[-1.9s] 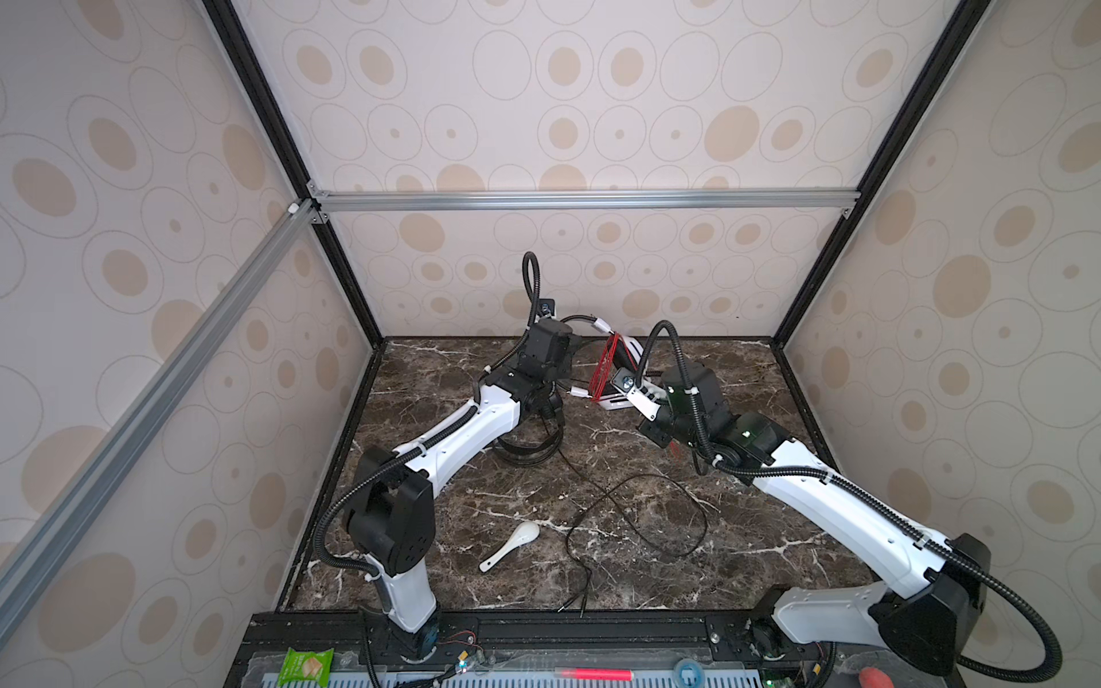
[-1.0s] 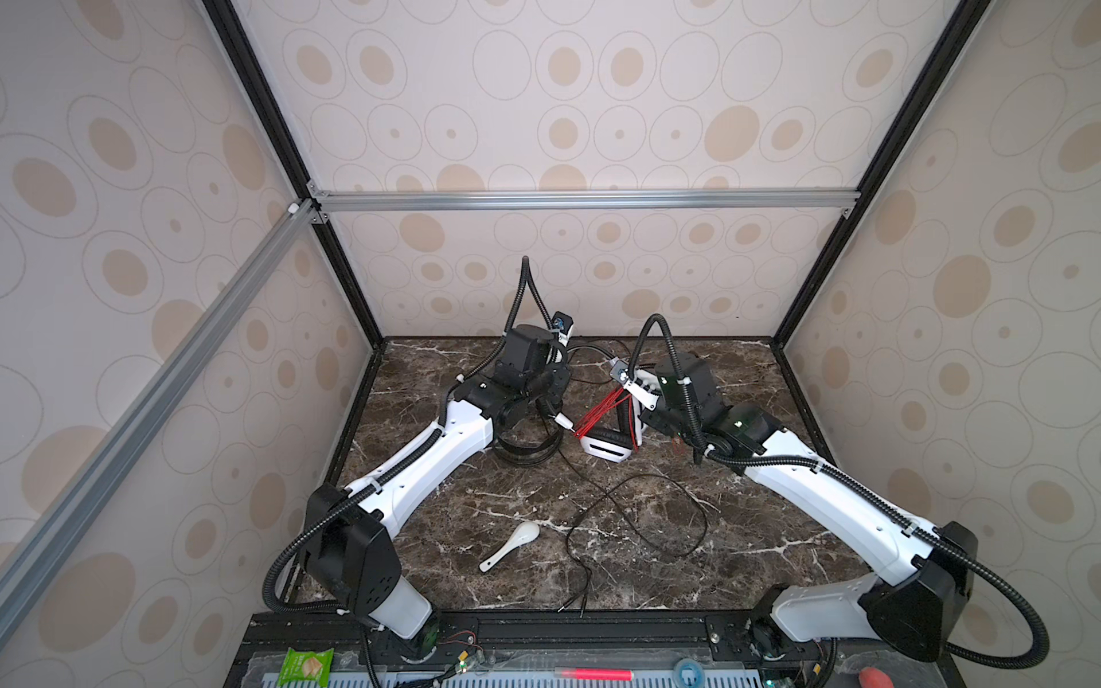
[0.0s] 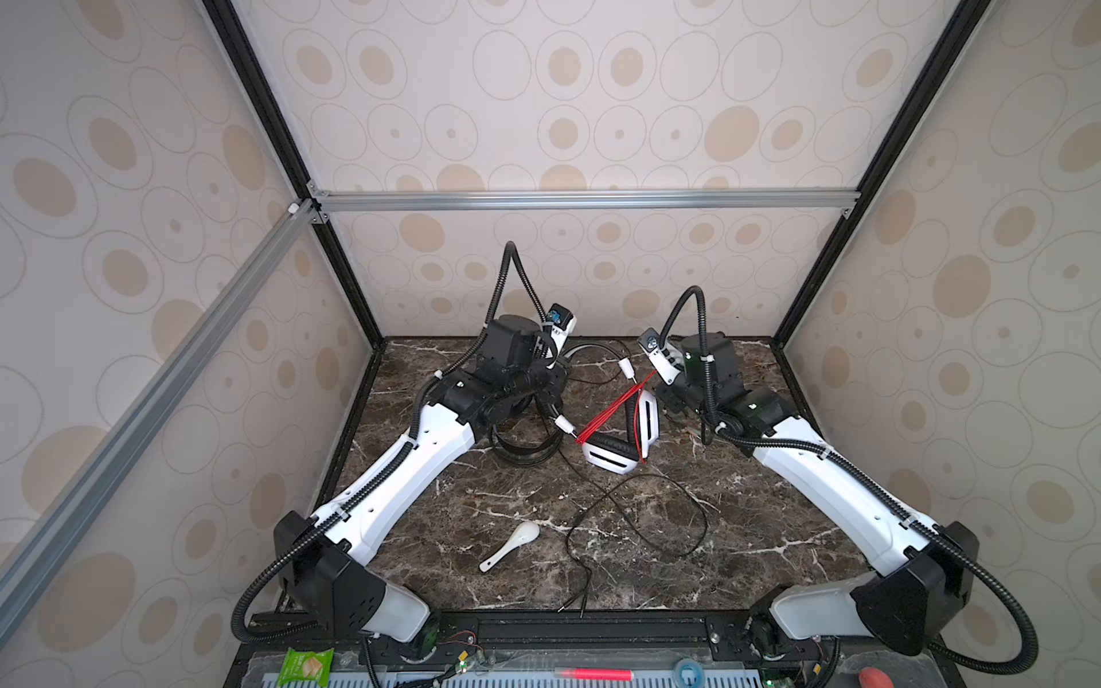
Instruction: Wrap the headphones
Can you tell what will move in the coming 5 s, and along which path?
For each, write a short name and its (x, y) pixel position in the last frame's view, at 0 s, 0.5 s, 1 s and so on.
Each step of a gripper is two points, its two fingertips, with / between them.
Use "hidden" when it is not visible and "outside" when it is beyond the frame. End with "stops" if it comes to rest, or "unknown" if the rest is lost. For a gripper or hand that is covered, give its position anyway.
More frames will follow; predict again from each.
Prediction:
white headphones with red cable: (609, 413) (621, 399) (640, 380) (657, 361) (673, 322) (677, 310) (676, 295) (671, 273) (658, 246) (640, 257) (617, 315)
left gripper: (557, 365)/(566, 370) (568, 344)/(573, 353) (590, 316)/(587, 327) (609, 298)/(602, 308) (618, 256)/(611, 270) (619, 248)/(612, 261) (618, 238)/(611, 251) (609, 232)/(605, 245) (593, 239)/(593, 251) (572, 261)/(580, 268) (562, 309)/(573, 313)
right gripper: (655, 394)/(661, 399) (666, 394)/(671, 399) (666, 402)/(671, 408) (678, 404)/(683, 409) (671, 404)/(674, 409) (655, 397)/(659, 402) (646, 393)/(650, 398) (646, 395)/(650, 400) (652, 409)/(656, 413) (645, 424)/(650, 427) (638, 420)/(643, 423)

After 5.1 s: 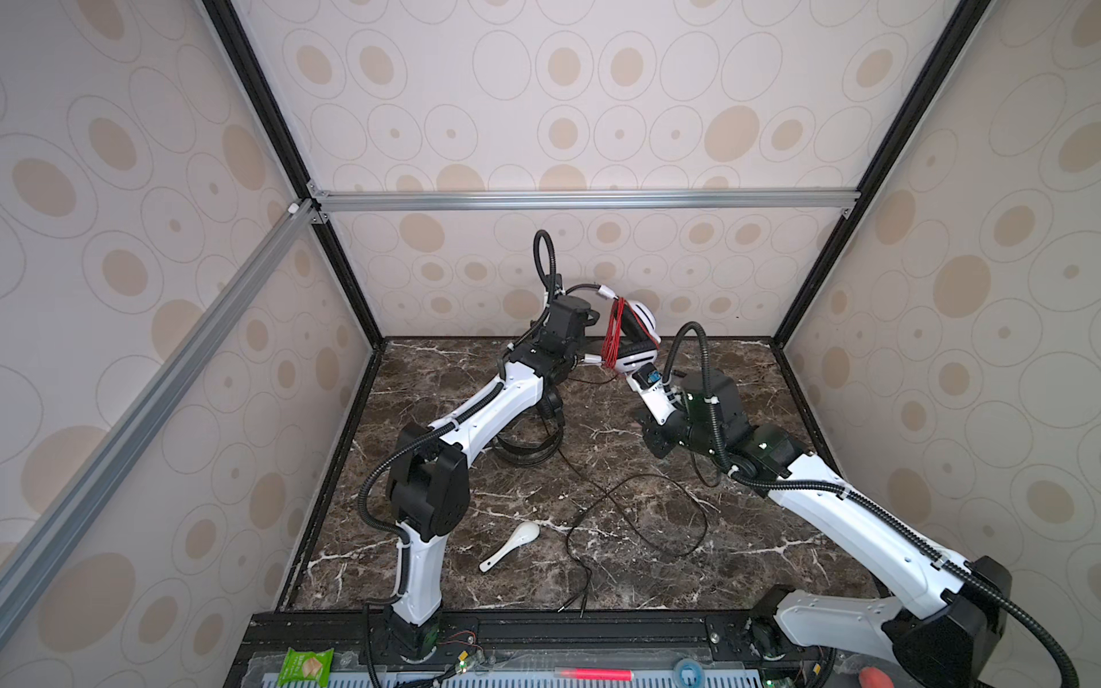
white headphones with red cable: (612, 329) (605, 378) (605, 400) (612, 407) (619, 411) (619, 416) (628, 400) (642, 388) (649, 378) stops
left gripper: (561, 320)/(571, 323) (557, 354)/(568, 358) (558, 367)/(568, 372) (564, 370)/(572, 375) (573, 368)/(578, 377) (576, 366)/(581, 375) (585, 348)/(586, 358) (596, 334)/(593, 345) (604, 326)/(599, 337) stops
right gripper: (636, 418)/(642, 421) (633, 402)/(638, 407) (642, 393)/(647, 398) (657, 388)/(662, 393) (662, 392)/(667, 397) (664, 408)/(669, 413) (673, 419)/(676, 424) (681, 426)/(685, 431) (686, 429)/(689, 434) (679, 436)/(683, 441) (676, 438)/(680, 443)

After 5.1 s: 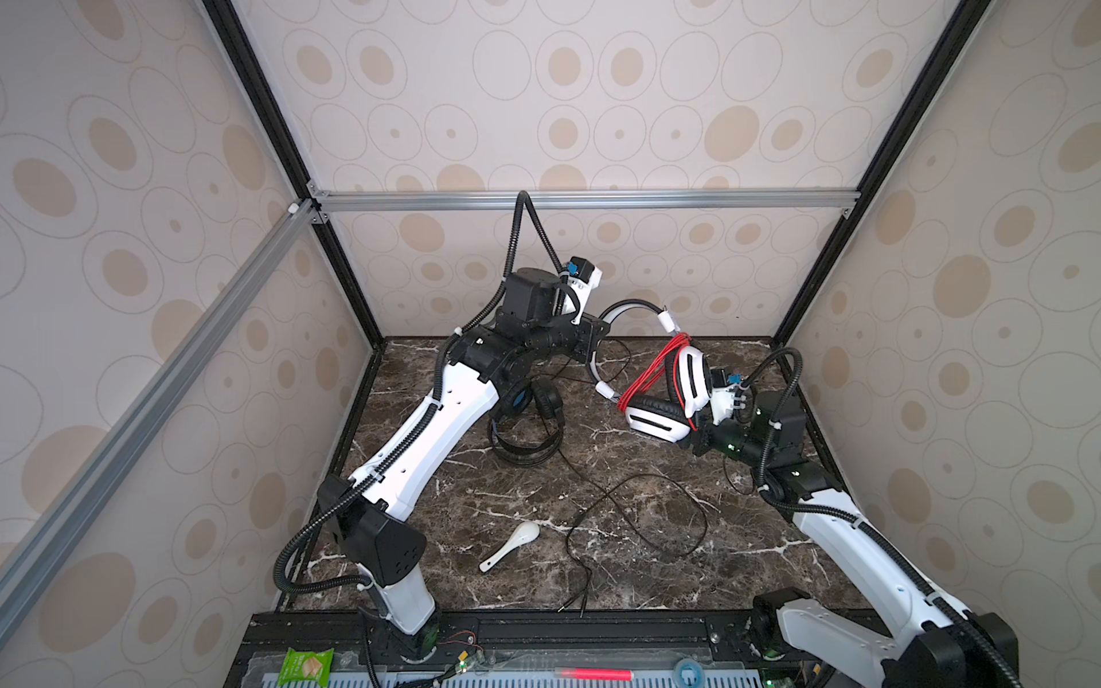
white headphones with red cable: (654, 373) (654, 373) (654, 375) (657, 373) (659, 372) (666, 357) (680, 329) (684, 305) (675, 303) (666, 314) (659, 333)
left gripper: (609, 323)/(604, 334) (611, 323)/(606, 334) (611, 325)/(606, 335) (612, 323)/(607, 334) (614, 322)/(609, 332) (617, 312)/(613, 322) (623, 294)/(619, 304) (620, 294)/(624, 302) (612, 301)/(621, 307) (611, 311)/(620, 316) (614, 326)/(622, 332)
right gripper: (676, 439)/(680, 444) (678, 440)/(681, 445) (681, 432)/(685, 437) (690, 421)/(693, 427) (692, 415)/(695, 420) (684, 406)/(688, 410) (671, 392)/(676, 396) (665, 386)/(670, 389) (663, 384)/(668, 388) stops

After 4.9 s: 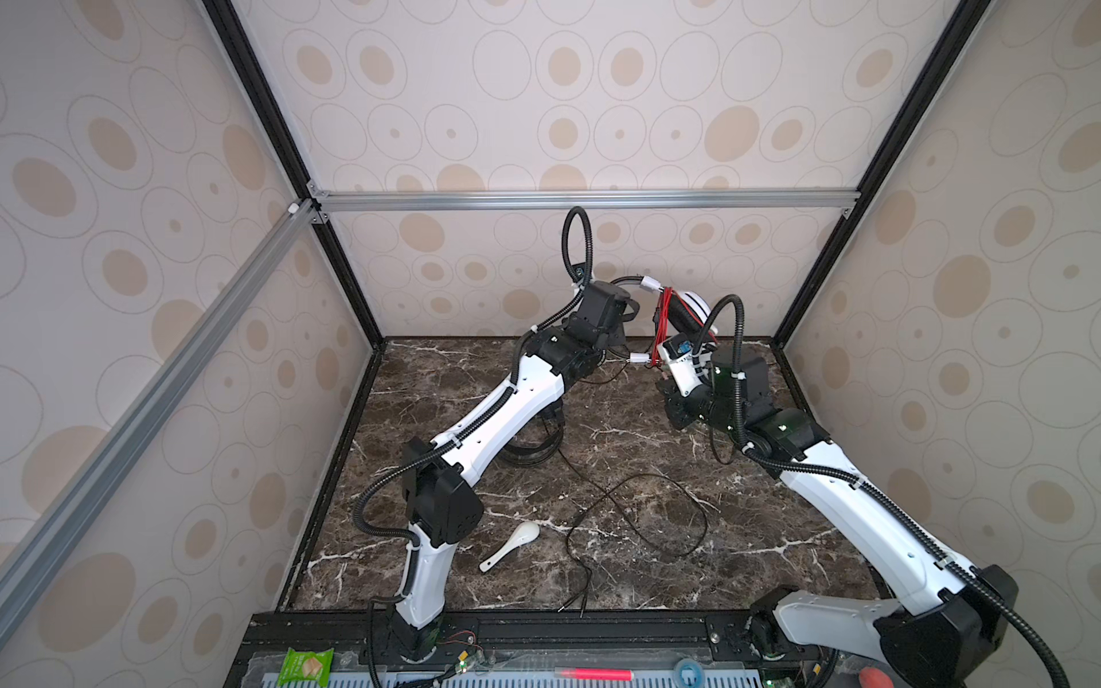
white headphones with red cable: (661, 327) (654, 356) (652, 368) (649, 380) (649, 389) (649, 395) (650, 397) (652, 394) (646, 395) stops
left gripper: (612, 323)/(621, 329) (619, 339)/(628, 344) (616, 347)/(624, 353) (612, 356)/(621, 361) (609, 362)/(618, 367) (607, 365)/(615, 370) (605, 367)/(614, 372) (602, 368)/(612, 373) (597, 371)/(607, 376) stops
right gripper: (657, 382)/(662, 385) (650, 387)/(655, 390) (648, 393)/(653, 396) (646, 398)/(651, 402) (647, 401)/(652, 404) (649, 401)/(654, 404) (650, 400)/(655, 403) (649, 394)/(655, 398) (648, 398)/(655, 403) (647, 397)/(657, 407) (667, 379)/(674, 395)

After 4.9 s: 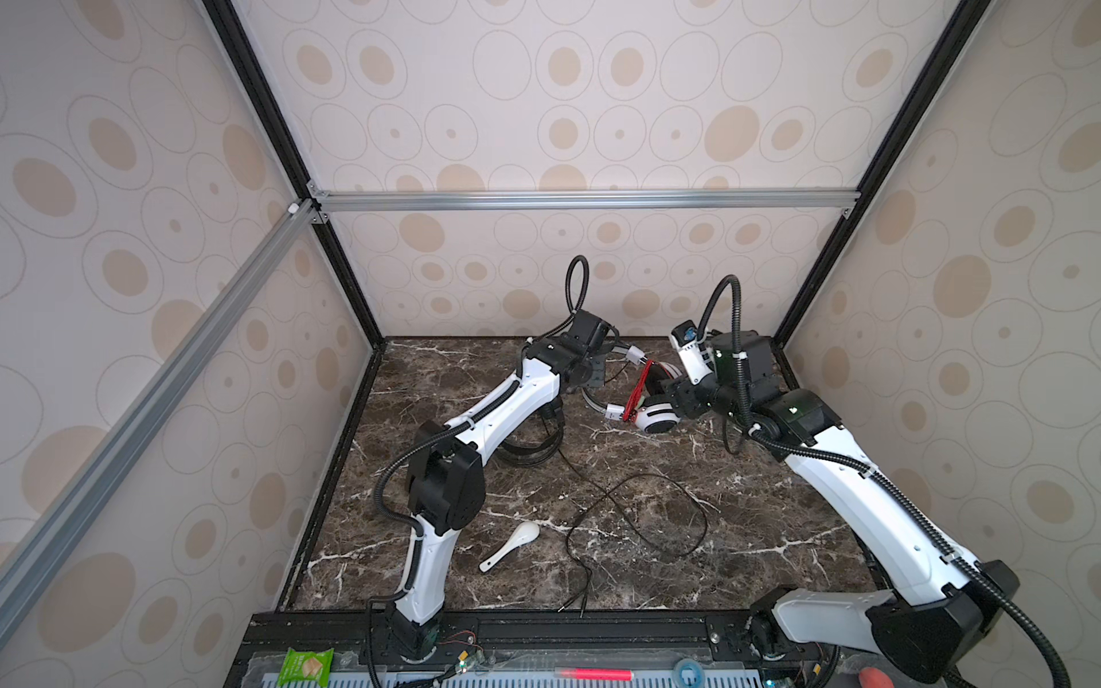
white headphones with red cable: (636, 389) (652, 390) (666, 388) (678, 391) stops
left gripper: (590, 372)/(600, 377) (606, 378)/(614, 382) (620, 381)/(629, 384) (632, 384)/(643, 387) (630, 386)/(649, 386) (628, 380)/(648, 379) (544, 423)/(564, 418) (511, 447)/(529, 439) (512, 458)/(529, 448) (513, 464)/(526, 455) (504, 459)/(515, 452)
right gripper: (661, 382)/(667, 397) (692, 370)/(698, 387) (694, 377)/(701, 394) (695, 382)/(702, 399) (694, 382)/(701, 399) (687, 384)/(694, 402) (667, 396)/(675, 413) (659, 401)/(667, 418) stops

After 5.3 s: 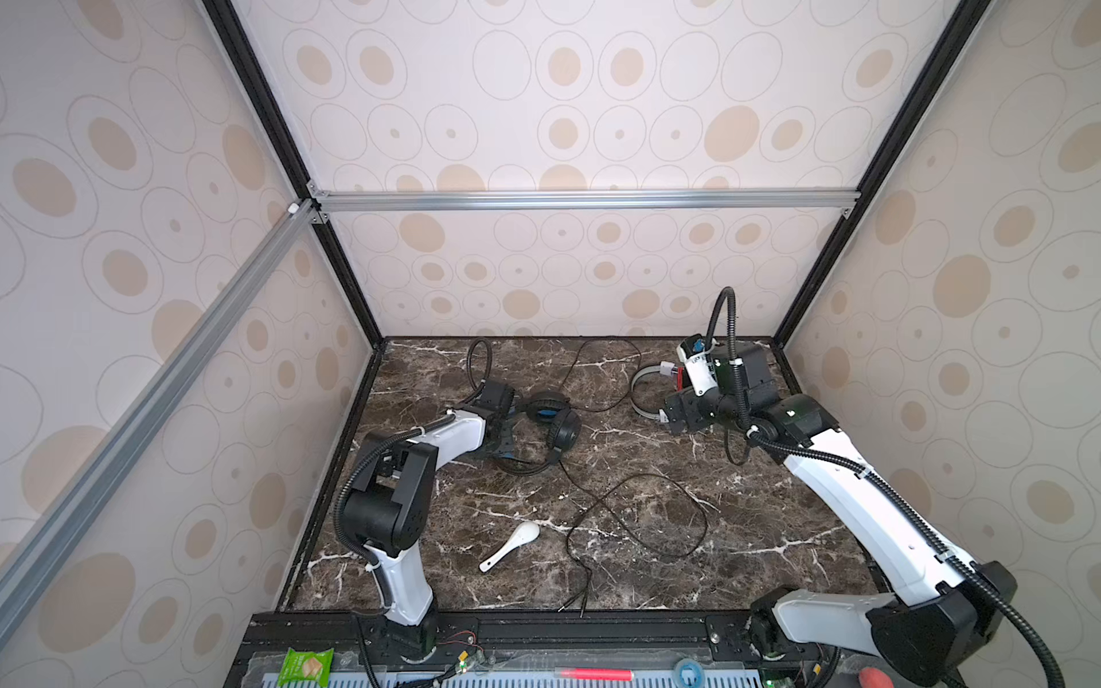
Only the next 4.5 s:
black and blue headphones with black cable: (535, 430) (533, 431) (533, 431) (534, 419) (532, 370) (547, 326) (558, 304) (566, 284) (564, 276) (551, 294)
left gripper: (497, 454)/(507, 449) (494, 457)/(504, 452) (493, 458)/(503, 452) (494, 441)/(504, 436) (487, 375)/(498, 372) (491, 326)/(501, 324) (493, 303)/(503, 301) (491, 287)/(501, 284) (488, 282)/(499, 279) (484, 301)/(494, 298)
right gripper: (661, 402)/(669, 420) (662, 402)/(670, 420) (663, 404)/(671, 421) (661, 407)/(669, 423) (646, 409)/(657, 425) (624, 404)/(638, 419) (608, 393)/(622, 408) (606, 392)/(623, 407) (631, 407)/(641, 416) (657, 421)/(663, 426)

